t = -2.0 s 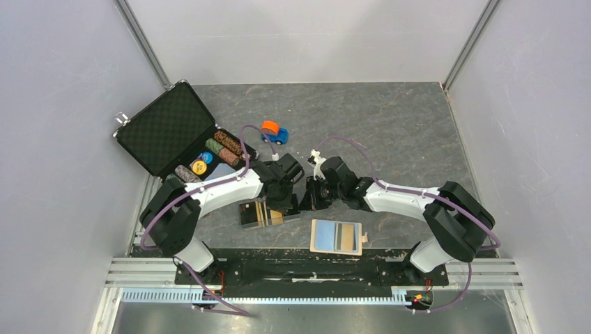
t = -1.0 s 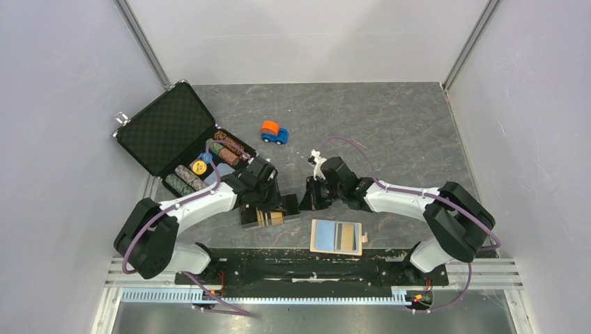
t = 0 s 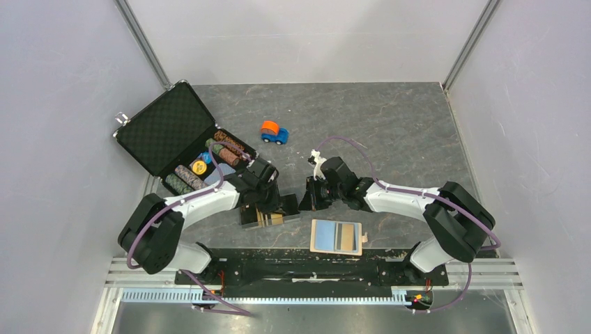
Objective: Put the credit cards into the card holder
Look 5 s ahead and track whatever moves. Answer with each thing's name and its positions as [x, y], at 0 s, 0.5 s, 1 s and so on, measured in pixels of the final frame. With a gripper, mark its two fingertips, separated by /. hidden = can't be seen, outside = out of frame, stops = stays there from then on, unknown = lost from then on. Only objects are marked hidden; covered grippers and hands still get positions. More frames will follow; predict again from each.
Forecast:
robot's left gripper: [282, 211]/[284, 211] [284, 211]/[284, 211] [284, 210]/[284, 210] [284, 211]/[284, 211] [285, 212]/[286, 212] [294, 212]/[294, 212] [288, 207]/[297, 208] [277, 210]/[287, 209] [285, 211]/[285, 211] [288, 208]/[291, 207] [283, 213]/[287, 213]

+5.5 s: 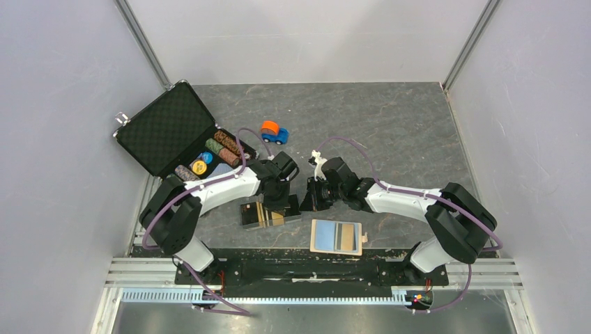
robot's left gripper: [285, 213]/[285, 213] [288, 213]/[288, 213] [284, 210]/[295, 210] [286, 213]/[286, 213] [286, 213]/[286, 213] [286, 213]/[286, 213] [287, 214]/[287, 214] [292, 211]/[298, 211] [277, 207]/[290, 206] [276, 207]/[286, 205] [283, 211]/[289, 210]

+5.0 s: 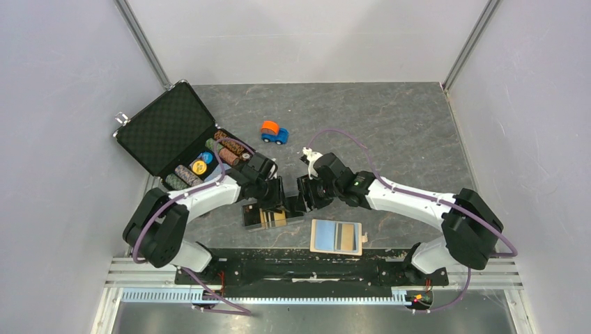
clear plastic card stand: [273, 213] [276, 214] [278, 214] [280, 217] [281, 222] [282, 224] [283, 223] [280, 221] [277, 224] stops
black and gold credit card: [280, 216] [282, 216] [285, 217] [286, 219] [288, 222] [289, 223] [290, 222] [287, 222] [284, 224] stops
robot's left gripper: [283, 211]/[289, 210] [290, 213]/[290, 213] [290, 216]/[293, 215] [292, 216]/[292, 216] [293, 216]/[293, 216] [292, 219]/[297, 219] [296, 219]/[296, 219] [293, 215]/[300, 215] [291, 218]/[291, 218] [284, 220]/[293, 221] [290, 225]/[290, 225]
robot's right gripper: [297, 207]/[307, 203] [302, 213]/[309, 210] [307, 215]/[310, 213] [307, 215]/[310, 214] [311, 217]/[313, 217] [309, 217]/[311, 217] [314, 218]/[314, 218] [310, 220]/[310, 220] stops

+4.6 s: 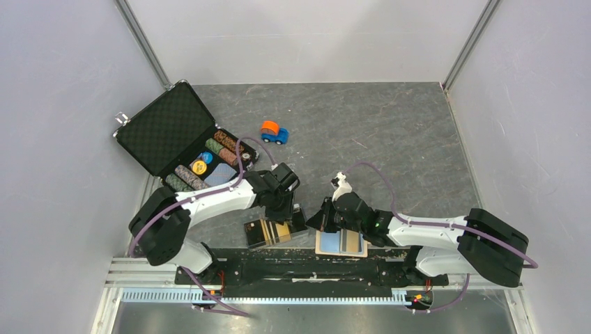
robot's left gripper: [284, 223]/[292, 223] [290, 225]/[290, 225] [290, 224]/[291, 224] [292, 218]/[299, 218] [286, 224]/[296, 225] [291, 226]/[291, 226] [290, 225]/[290, 225] [293, 221]/[295, 221] [293, 222]/[299, 222] [299, 217]/[304, 217] [302, 216]/[307, 216]

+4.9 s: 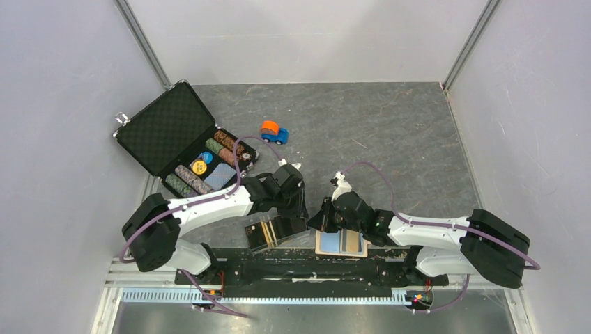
black and gold credit card: [284, 227] [284, 227] [286, 223] [291, 220] [297, 218] [302, 216] [303, 216] stops
robot's left gripper: [303, 216]/[307, 216] [295, 213]/[310, 213] [280, 222]/[293, 220] [288, 224]/[295, 223] [294, 222]/[294, 222] [295, 218]/[300, 217] [288, 222]/[301, 219] [299, 221]/[302, 221] [300, 221]/[303, 220] [302, 220]/[306, 219] [304, 217]/[308, 217]

